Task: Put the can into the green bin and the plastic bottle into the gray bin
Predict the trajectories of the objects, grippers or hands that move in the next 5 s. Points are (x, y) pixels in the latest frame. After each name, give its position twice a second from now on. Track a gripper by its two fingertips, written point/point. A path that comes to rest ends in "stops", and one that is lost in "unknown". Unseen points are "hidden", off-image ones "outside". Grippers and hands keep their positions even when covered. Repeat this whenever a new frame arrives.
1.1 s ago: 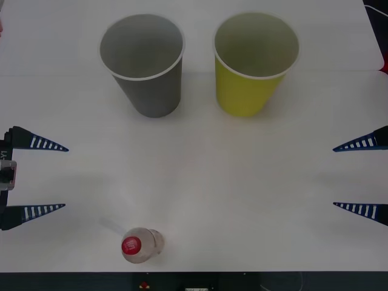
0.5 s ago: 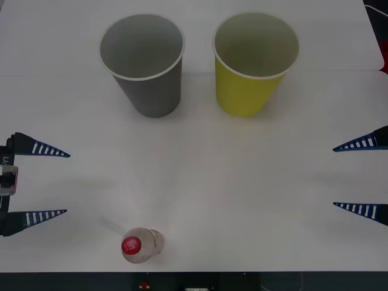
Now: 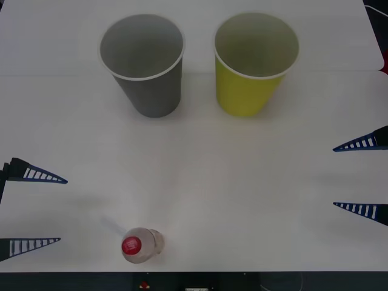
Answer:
plastic bottle with red cap: (144, 245) (144, 245) (144, 245) (144, 245) (144, 245) (144, 245) (144, 244) (144, 238) (135, 226) (121, 197) (117, 163)
left gripper: (68, 182)/(61, 239) (82, 194)/(75, 249) (95, 206)/(89, 260) (111, 215)/(106, 268) (137, 214)/(134, 265) (156, 218)/(155, 266) (159, 222)/(158, 262) (156, 227)/(157, 255) (147, 221)/(147, 245) (132, 196)/(133, 219) (130, 166)/(133, 186)

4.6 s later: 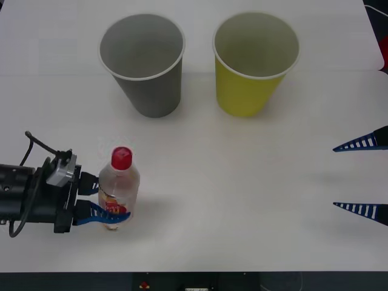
plastic bottle with red cap: (118, 191) (117, 156) (107, 112) (86, 55) (97, 34) (116, 23) (134, 29) (144, 64) (142, 60) stops
left gripper: (129, 191)/(130, 213) (131, 160)/(133, 179) (124, 121)/(127, 136) (104, 71)/(107, 83) (114, 48)/(116, 58) (131, 32)/(134, 41) (144, 22)/(149, 30) (140, 28)/(151, 39) (121, 41)/(136, 58) (103, 65)/(120, 97) (92, 109)/(99, 155)

